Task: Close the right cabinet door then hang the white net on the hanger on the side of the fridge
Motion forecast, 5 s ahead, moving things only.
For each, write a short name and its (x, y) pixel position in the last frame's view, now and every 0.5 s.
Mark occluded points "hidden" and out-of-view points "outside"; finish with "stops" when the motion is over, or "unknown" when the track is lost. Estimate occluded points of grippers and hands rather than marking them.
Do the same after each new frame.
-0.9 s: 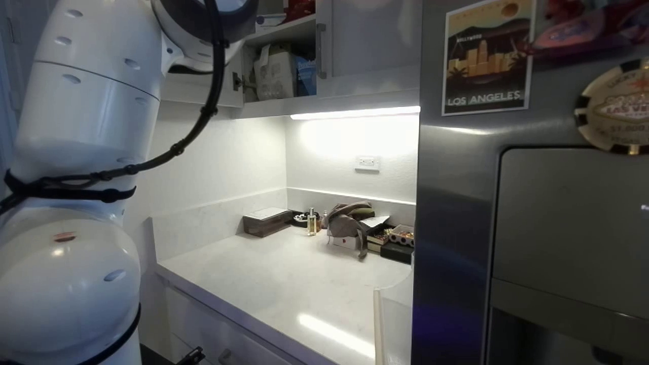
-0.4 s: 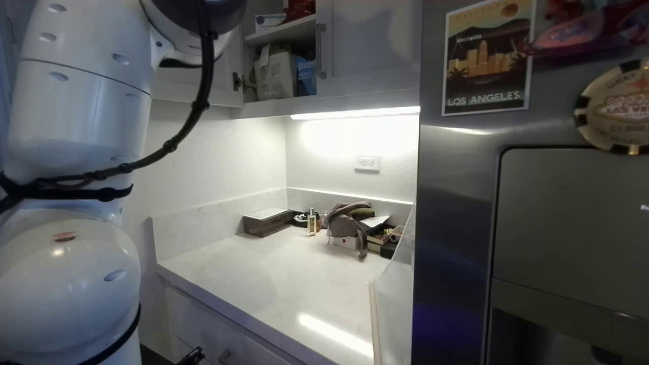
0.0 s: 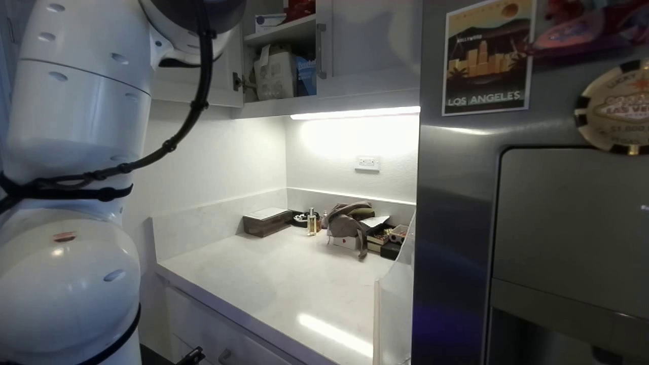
white mesh net with wooden rods: (410, 296) (408, 315) (408, 314) (408, 292) (408, 228) (408, 203) (410, 193) (415, 193) (414, 193) (416, 197) (417, 206)

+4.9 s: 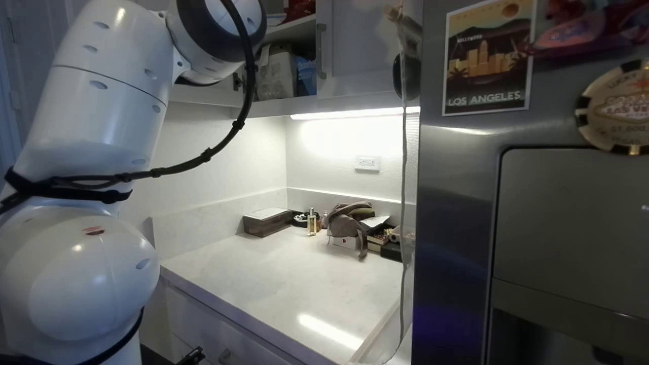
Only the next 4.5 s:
white mesh net with wooden rods: (418, 201) (414, 238) (411, 275) (407, 310) (406, 319) stops

